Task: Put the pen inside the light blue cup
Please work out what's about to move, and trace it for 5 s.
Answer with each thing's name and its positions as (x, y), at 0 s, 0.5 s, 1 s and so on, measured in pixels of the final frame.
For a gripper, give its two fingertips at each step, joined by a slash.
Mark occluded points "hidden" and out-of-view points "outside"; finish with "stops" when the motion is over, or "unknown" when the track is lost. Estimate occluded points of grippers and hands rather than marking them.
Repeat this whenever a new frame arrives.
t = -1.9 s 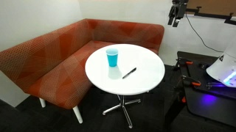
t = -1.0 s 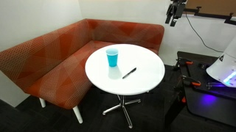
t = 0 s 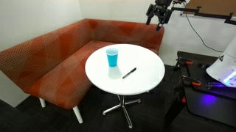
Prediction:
gripper: (147, 25)/(156, 30) (136, 30)/(147, 36) (132, 43)/(144, 49) (132, 44)/(144, 49) (131, 55)/(143, 60) (128, 60)/(139, 65) (128, 64)/(139, 68) (127, 67)/(138, 71) (126, 68)/(137, 73) (124, 68)/(133, 73) (123, 71)/(132, 74)

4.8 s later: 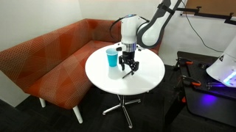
black pen: (129, 73) (127, 73) (126, 73) (123, 71) (121, 68) (121, 66) (121, 63) (122, 60) (120, 52) (118, 45) (116, 43)
gripper: (124, 70)/(132, 74) (124, 71)/(129, 74) (126, 72)/(127, 73) (123, 71)/(124, 72) (119, 68)/(120, 69) (119, 66)/(120, 66) (120, 63)/(121, 64) (121, 60)/(122, 60) (119, 51)/(120, 52) (117, 43)/(119, 44) (115, 43)/(116, 44)

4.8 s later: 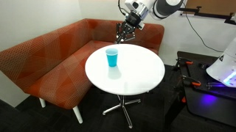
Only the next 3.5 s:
black pen: (117, 43) (115, 43) (112, 42) (110, 42) (111, 47) (113, 50) (112, 54) (110, 57)
gripper: (116, 43)/(117, 44) (113, 42)/(114, 44) (111, 42)/(112, 43) (109, 42)/(110, 43) (110, 46)/(111, 47) (112, 50)/(113, 51) (112, 51)/(114, 53) (109, 46)/(116, 52)

